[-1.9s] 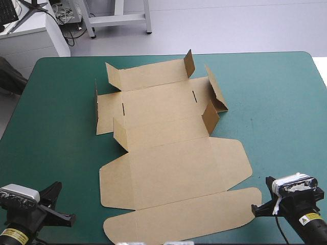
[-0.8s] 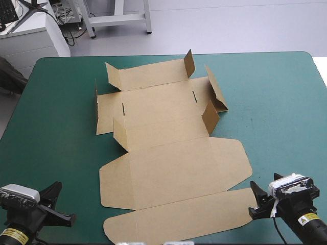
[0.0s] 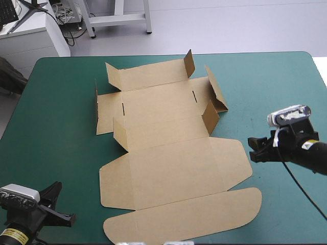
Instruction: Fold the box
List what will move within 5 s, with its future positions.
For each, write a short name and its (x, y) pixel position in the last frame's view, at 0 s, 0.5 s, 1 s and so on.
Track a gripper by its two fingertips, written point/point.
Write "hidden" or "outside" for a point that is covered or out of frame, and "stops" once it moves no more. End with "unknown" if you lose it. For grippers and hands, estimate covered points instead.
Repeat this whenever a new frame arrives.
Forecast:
brown cardboard box: (172, 150) (172, 150) (172, 150) (172, 150) (179, 153) (193, 150) (180, 165) (174, 172) stops
right gripper: (249, 140)/(272, 132) (223, 119)/(238, 109) (207, 117)/(220, 111) (205, 121)/(215, 118) (208, 118)/(212, 117) (211, 111)/(213, 109) (186, 118)/(187, 115) (177, 122)/(177, 119) (177, 119)/(178, 113) (178, 96)/(184, 86) (230, 115)/(244, 102)

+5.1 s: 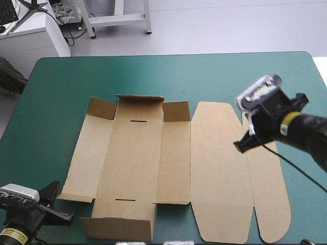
brown cardboard box: (174, 169) (174, 169) (174, 169) (174, 169) (174, 169) (174, 169) (174, 169) (175, 169) (178, 170) (177, 159) (178, 163)
left gripper: (55, 181)/(59, 183) (54, 181)/(61, 182) (49, 177)/(75, 184) (55, 170)/(80, 175) (60, 141)/(84, 145) (71, 145)/(87, 147) (82, 157)/(89, 156) (95, 163)/(97, 161) (102, 165)/(104, 163) (98, 143)/(99, 141) (121, 119)/(122, 119)
right gripper: (246, 122)/(261, 109) (272, 182)/(276, 180) (264, 192)/(268, 190) (264, 192)/(267, 190) (262, 193)/(266, 191) stops

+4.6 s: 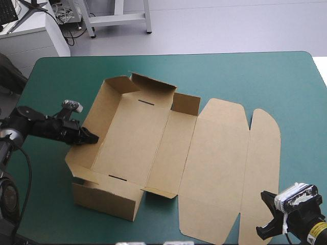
brown cardboard box: (176, 157) (178, 164) (179, 171) (178, 176) (176, 177) (176, 177) (176, 177) (176, 177) (176, 177) stops
left gripper: (97, 140)/(99, 138) (124, 116)/(125, 116) (146, 103)/(146, 106) (154, 117)/(154, 120) (154, 120)/(154, 122) stops
right gripper: (261, 193)/(265, 191) (261, 193)/(264, 191) (261, 193)/(264, 191) (261, 192)/(265, 190) (254, 194)/(274, 185) (261, 174)/(284, 168) (252, 132)/(278, 127) (235, 105)/(258, 101) (229, 107)/(242, 105) (225, 120)/(230, 118) (227, 142)/(229, 140)

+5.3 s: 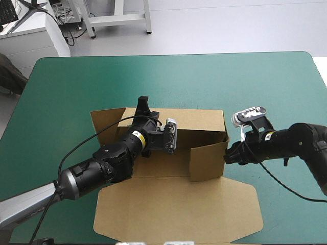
brown cardboard box: (174, 178) (174, 178) (176, 176) (177, 176) (174, 175) (174, 175) (174, 176) (172, 175) (169, 175) (177, 172) (197, 171)
left gripper: (153, 120)/(153, 122) (153, 119)/(153, 122) (153, 119)/(153, 121) (153, 118)/(153, 121) (151, 117)/(151, 120) (150, 116)/(150, 119) (154, 114)/(154, 128) (166, 120)/(164, 142) (154, 118)/(160, 140) (101, 87)/(119, 105) (58, 84)/(78, 92)
right gripper: (225, 154)/(227, 151) (216, 152)/(219, 150) (213, 144)/(216, 141) (206, 142)/(213, 139) (205, 132)/(222, 128) (207, 125)/(215, 123) (207, 123)/(212, 122) (207, 122)/(211, 121) (204, 121)/(208, 119) (211, 118)/(215, 117) (225, 111)/(229, 110)

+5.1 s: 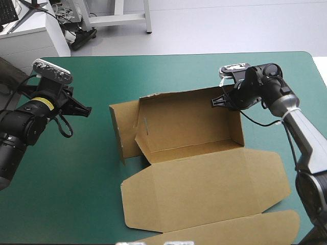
brown cardboard box: (200, 171) (199, 164) (201, 164) (201, 164) (201, 164) (201, 164) (205, 161) (214, 144) (220, 128) (218, 128) (217, 127)
left gripper: (51, 84)/(72, 91) (59, 131)/(72, 132) (62, 160)/(68, 162) (64, 169)/(68, 170) (64, 169)/(68, 170) (64, 169)/(68, 170) (64, 169)/(68, 170) (63, 169)/(69, 170) (61, 161)/(74, 163) (62, 142)/(80, 145) (67, 124)/(89, 127)
right gripper: (227, 109)/(231, 108) (222, 108)/(228, 106) (218, 110)/(231, 107) (220, 92)/(237, 88) (221, 91)/(239, 86) (222, 104)/(233, 101) (227, 105)/(232, 103) (246, 88)/(250, 87) (262, 75)/(266, 74) stops

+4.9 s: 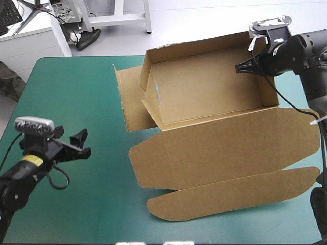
brown cardboard box: (217, 127) (217, 127) (217, 127) (218, 127) (219, 129) (219, 129) (211, 132) (199, 137) (186, 142) (178, 152) (175, 158)
left gripper: (62, 127)/(86, 130) (85, 112)/(102, 116) (110, 101)/(119, 106) (138, 102)/(139, 105) (150, 90)/(150, 93) (154, 83)/(155, 87) (149, 83)/(150, 87) (138, 88)/(140, 90) (126, 93)/(130, 93) (124, 103)/(128, 102) (127, 110)/(131, 109)
right gripper: (261, 75)/(265, 73) (261, 75)/(265, 73) (261, 75)/(265, 73) (260, 75)/(265, 74) (258, 76)/(263, 75) (257, 76)/(262, 75) (249, 79)/(253, 78) (234, 82)/(239, 81) (220, 85)/(225, 84) (209, 95)/(213, 94) (204, 104)/(208, 103)

